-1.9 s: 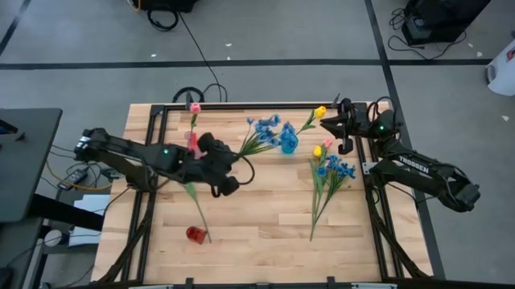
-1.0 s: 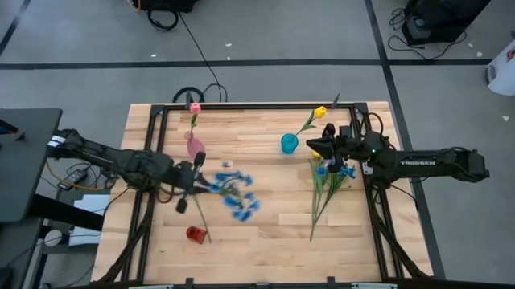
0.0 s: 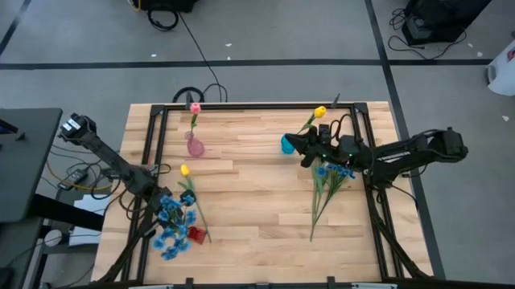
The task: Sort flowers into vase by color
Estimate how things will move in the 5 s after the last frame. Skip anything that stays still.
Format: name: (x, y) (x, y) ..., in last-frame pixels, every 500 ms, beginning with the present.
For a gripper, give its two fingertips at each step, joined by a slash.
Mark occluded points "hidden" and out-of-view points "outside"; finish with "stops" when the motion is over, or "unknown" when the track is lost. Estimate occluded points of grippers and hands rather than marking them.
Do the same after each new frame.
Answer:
blue flower bunch: (174, 226) (182, 237) (191, 235) (204, 237) (201, 216) stops
robot's left gripper: (185, 235)/(185, 235) (190, 237)/(189, 238) (194, 234)/(194, 235) (198, 231)/(193, 236) (190, 225)/(184, 231) (192, 204)/(190, 210) (192, 185)/(193, 191) (191, 170)/(193, 174) (191, 145)/(194, 149) stops
robot's right gripper: (285, 136)/(285, 135) (282, 146)/(282, 145) (281, 153)/(281, 152) (281, 156)/(281, 155) (281, 157)/(281, 156) (280, 159)/(280, 158) (279, 162)/(280, 160) (299, 167)/(300, 166) (325, 194)/(326, 193) (330, 199)/(337, 196) (320, 203)/(331, 203)

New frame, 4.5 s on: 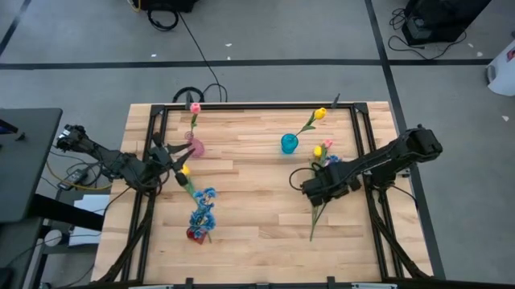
blue flower bunch: (332, 183) (328, 183) (324, 184) (303, 184) (271, 184) (239, 184) (224, 157) (204, 143) (196, 140) (196, 139) (187, 141)
pale pink tulip: (321, 176) (319, 176) (318, 176) (314, 175) (308, 174) (303, 174) stops
coral pink tulip: (320, 181) (318, 181) (316, 181) (307, 186) (292, 194) (277, 203) stops
yellow tulip: (315, 190) (314, 190) (312, 190) (308, 188) (303, 186) (297, 184) stops
robot's left gripper: (192, 144)/(195, 149) (193, 146)/(196, 151) (194, 147)/(196, 152) (193, 146)/(196, 151) (191, 143)/(194, 147) (194, 152)/(196, 157) (194, 158)/(195, 164) (196, 152)/(197, 157) (207, 150)/(208, 155) (215, 147)/(216, 152) (216, 147)/(216, 147)
robot's right gripper: (330, 199)/(337, 196) (320, 203)/(331, 203) (323, 204)/(325, 204) (315, 198)/(316, 197) (284, 192)/(285, 191) (256, 191)/(257, 190) (241, 166)/(241, 166) (223, 157)/(223, 156) (210, 148)/(210, 148) (209, 144)/(209, 143) (209, 144)/(209, 142)

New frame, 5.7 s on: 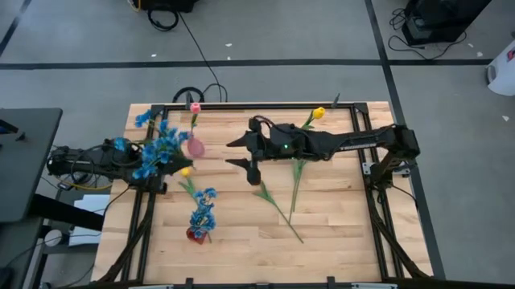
blue flower bunch: (156, 148) (154, 164) (152, 181) (156, 196) (154, 214) (166, 225) (173, 230) (173, 238) stops
robot's left gripper: (194, 163)/(193, 163) (183, 185)/(182, 186) (180, 211)/(179, 212) (182, 222)/(181, 222) (183, 231)/(183, 232) (191, 233)/(190, 234) (193, 232)/(187, 239) (193, 230)/(187, 237) (191, 222)/(186, 229) (195, 204)/(192, 212) (196, 173)/(198, 180)
robot's right gripper: (226, 163)/(227, 147) (241, 188)/(243, 172) (254, 184)/(258, 172) (261, 171)/(266, 159) (261, 166)/(267, 154) (261, 167)/(266, 156) (261, 169)/(265, 157) (261, 169)/(265, 157) (260, 169)/(265, 158) (261, 170)/(265, 159) (283, 185)/(290, 177)

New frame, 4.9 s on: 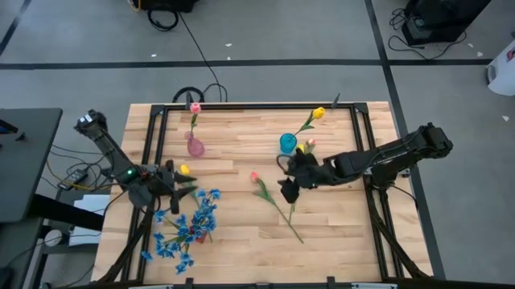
pale pink tulip: (302, 173) (302, 173) (303, 173) (314, 182) (293, 182) (249, 153) (217, 138) (196, 131) (196, 131) (192, 134) (188, 134)
coral pink tulip: (274, 205) (274, 205) (275, 204) (270, 207) (261, 210) stops
yellow tulip: (296, 184) (296, 184) (296, 184) (293, 195) (277, 214) (273, 218) stops
blue glass vase: (288, 143) (288, 143) (288, 143) (277, 142) stops
yellow tulip: (306, 125) (306, 125) (306, 125) (287, 132) stops
robot's left gripper: (197, 180)/(198, 187) (195, 162)/(199, 169) (194, 156)/(198, 162) (197, 162)/(200, 168) (199, 164)/(202, 172) (199, 156)/(201, 164) (207, 152)/(209, 161) (209, 146)/(211, 155) (207, 143)/(209, 151) (212, 147)/(212, 149) (211, 145)/(212, 150)
robot's right gripper: (278, 183)/(285, 174) (297, 185)/(306, 180) (300, 181)/(305, 179) (316, 190)/(317, 189) (302, 201)/(303, 200) (255, 170)/(256, 169) (220, 155)/(221, 153) (203, 146)/(203, 144) (202, 144)/(203, 142) (201, 147)/(201, 146) (201, 148)/(201, 147)

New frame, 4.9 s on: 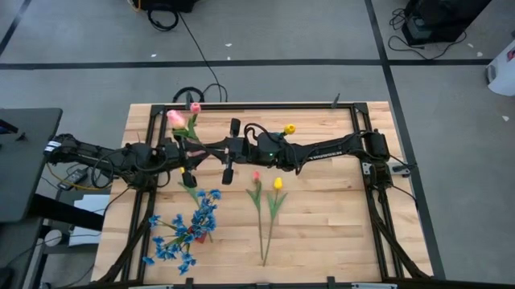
pale pink tulip: (191, 136) (176, 129) (165, 124) (158, 123) (156, 120) (156, 117) (159, 114) (167, 112) (171, 112) (171, 109) (178, 119)
robot's left gripper: (211, 145)/(213, 150) (211, 147)/(211, 148) (189, 141)/(189, 141) (182, 141)/(182, 141) (177, 130)/(177, 130) (176, 126)/(176, 126) (181, 123)/(181, 124) (186, 126)/(186, 126) (182, 121)/(182, 121) (185, 128)/(185, 128) (186, 133)/(187, 134)
robot's right gripper: (201, 148)/(201, 146) (202, 149)/(204, 144) (218, 158)/(222, 145) (262, 160)/(265, 149) (286, 158)/(288, 148) (285, 159)/(288, 149) (284, 158)/(286, 148) stops

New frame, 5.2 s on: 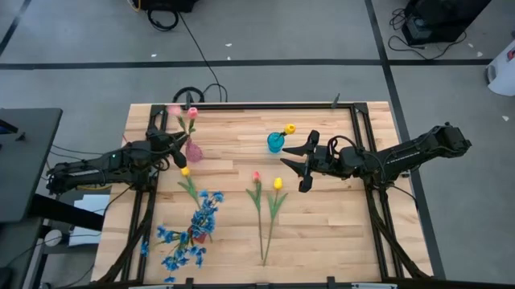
yellow tulip: (273, 218) (273, 218) (273, 218) (273, 218) (273, 218) (273, 218) (273, 218) (273, 218) (274, 218) (278, 208) (310, 187)
robot's left gripper: (186, 133)/(189, 135) (182, 131)/(189, 138) (196, 156)/(198, 163) (205, 167)/(206, 175) (209, 163)/(209, 173) stops
robot's right gripper: (280, 160)/(282, 150) (282, 159)/(284, 149) (281, 160)/(282, 151) (281, 177)/(282, 170) (275, 206)/(279, 201) (272, 212)/(278, 208) (274, 218)/(281, 215) (269, 221)/(276, 217) (272, 218)/(276, 216) (277, 207)/(277, 206) (310, 186)/(310, 186)

